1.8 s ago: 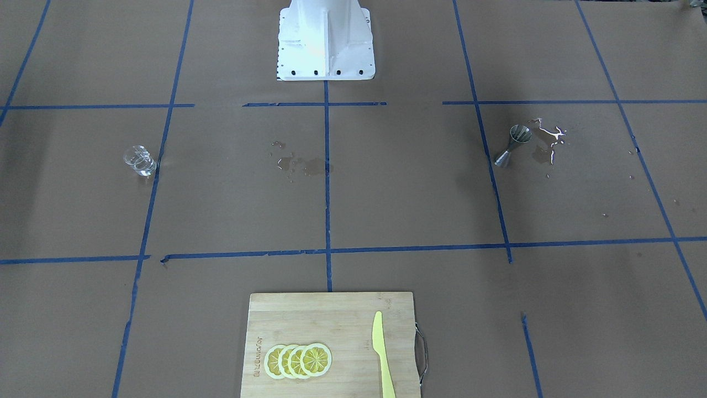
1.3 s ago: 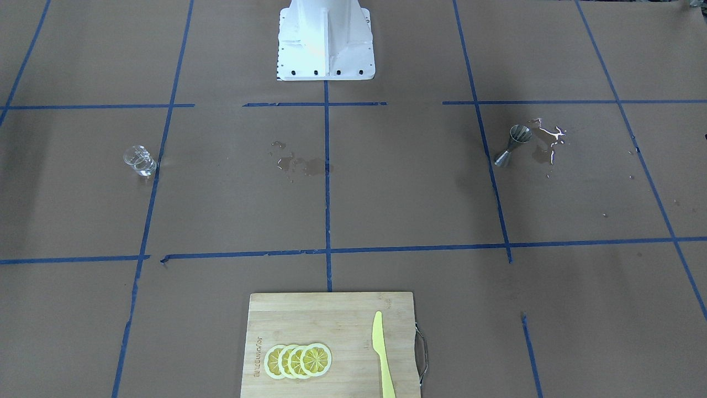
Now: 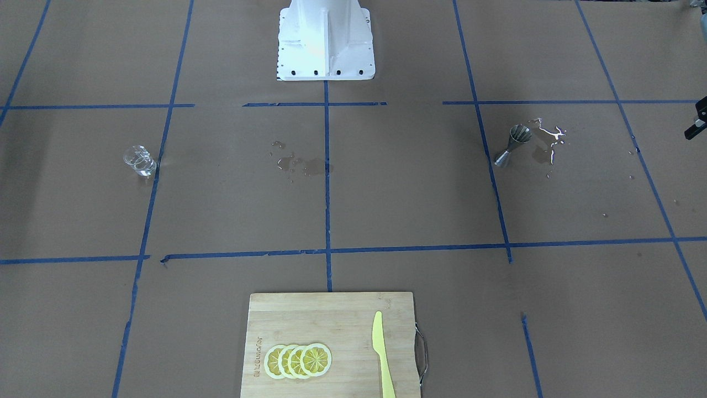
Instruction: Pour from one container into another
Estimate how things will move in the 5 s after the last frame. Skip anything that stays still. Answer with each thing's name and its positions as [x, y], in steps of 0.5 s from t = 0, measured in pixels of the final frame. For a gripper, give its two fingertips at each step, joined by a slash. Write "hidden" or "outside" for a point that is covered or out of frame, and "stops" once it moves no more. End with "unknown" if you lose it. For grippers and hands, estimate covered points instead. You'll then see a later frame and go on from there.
robot's left gripper: outside/[690, 138] [703, 163]/[659, 137] [645, 174]/[602, 150] [611, 154]/[573, 132] [568, 143]/[534, 127] [553, 132]/[519, 121] [541, 122]/[507, 112] [529, 126]/[495, 117] [524, 131]/[490, 123] [519, 136]/[487, 129] [529, 141]/[494, 135]

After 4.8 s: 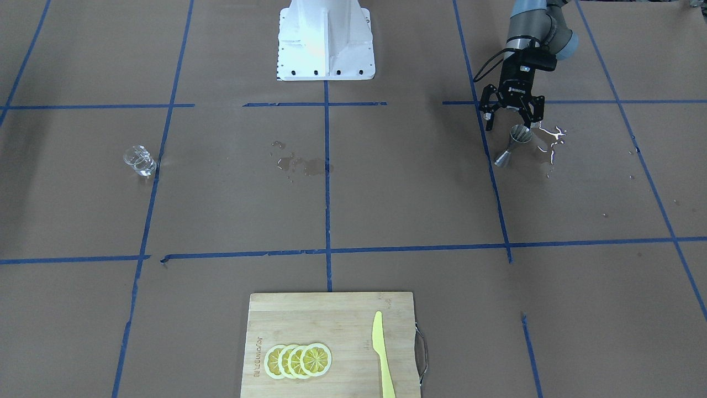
steel jigger: [513, 145] [513, 145] [513, 145] [513, 145] [513, 145] [514, 144] [516, 140] [519, 132] [513, 130] [506, 130] [502, 131]
robot's left gripper: [523, 138]/[490, 131] [534, 147]/[499, 142] [534, 155]/[499, 150] [525, 157]/[494, 153] [525, 159]/[495, 155] [515, 161]/[507, 160] [517, 158]/[508, 157] [520, 150]/[511, 148] [514, 148]/[505, 147] [508, 148]/[499, 146] [501, 149]/[491, 147]
robot's right gripper: outside outside outside outside outside outside outside outside [88, 146]/[39, 166] [162, 122]/[115, 132] [194, 110]/[150, 115]

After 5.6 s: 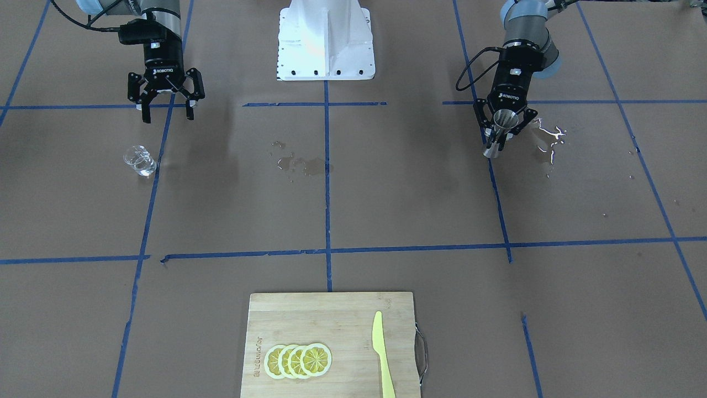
robot's right gripper: [189, 120]/[149, 123] [167, 134]/[128, 135] [158, 143]/[119, 143] [159, 145]/[120, 145] [156, 149]/[117, 148] [156, 158]/[117, 155] [156, 164]/[116, 161] [157, 167]/[118, 164] [162, 167]/[123, 163] [164, 167]/[125, 164] [162, 171]/[126, 169]

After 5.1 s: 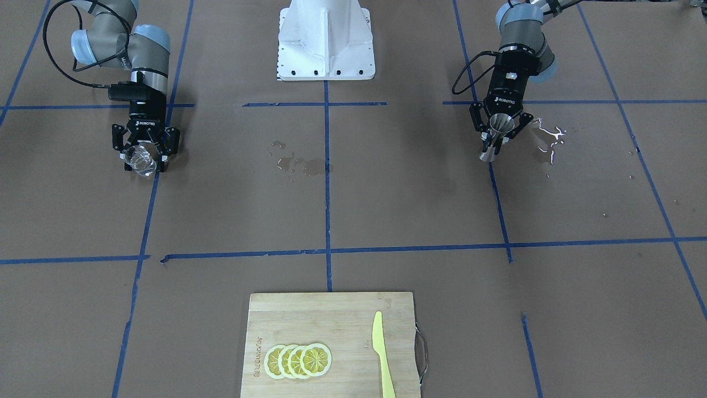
clear glass cup: [143, 160] [165, 151] [188, 141] [211, 130] [237, 118] [262, 105] [278, 101] [282, 108] [286, 113] stops
steel jigger: [494, 136] [469, 136] [445, 137] [420, 139] [393, 143] [365, 148] [346, 149] [337, 147] [330, 146] [328, 148] [325, 149]
robot's left gripper: [495, 154]/[486, 152] [495, 154]/[486, 152] [473, 153]/[464, 151] [415, 161]/[407, 157] [380, 182]/[371, 177] [358, 179]/[350, 173] [340, 167]/[333, 160] [328, 164]/[321, 158] [323, 165]/[317, 159] stops
robot's right gripper: [161, 172]/[128, 170] [163, 174]/[142, 174] [194, 163]/[171, 164] [231, 145]/[207, 148] [266, 127]/[242, 131] [282, 113]/[257, 117] [298, 118]/[272, 121] [298, 127]/[272, 130] [300, 130]/[275, 132] [299, 132]/[275, 133] [304, 126]/[280, 128]

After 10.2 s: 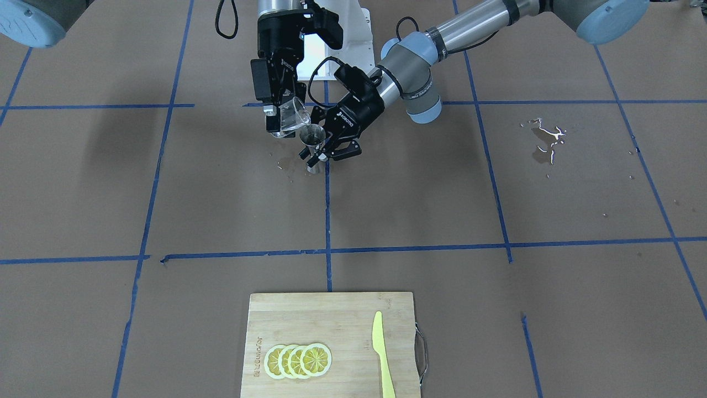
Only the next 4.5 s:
clear glass cup: [289, 118] [288, 120] [287, 120] [288, 117] [288, 114] [276, 116] [237, 129] [209, 139] [200, 143] [196, 146]
steel jigger: [313, 147] [313, 147] [313, 147] [314, 146] [315, 145] [330, 144] [375, 143] [449, 143] [512, 143] [559, 143]
robot's left gripper: [308, 166]/[301, 160] [307, 166]/[301, 159] [307, 166]/[301, 159] [307, 166]/[301, 159] [307, 165]/[301, 159] [314, 162]/[308, 155] [357, 162]/[349, 157] [449, 165]/[439, 161] [541, 163]/[530, 162] [563, 160]/[553, 158]
robot's right gripper: [289, 136]/[275, 131] [287, 137]/[274, 132] [286, 137]/[273, 132] [291, 136]/[275, 131] [296, 132]/[275, 129] [298, 131]/[271, 133] [255, 144]/[229, 148] [225, 154]/[200, 158] [212, 161]/[187, 163] [212, 162]/[188, 164]

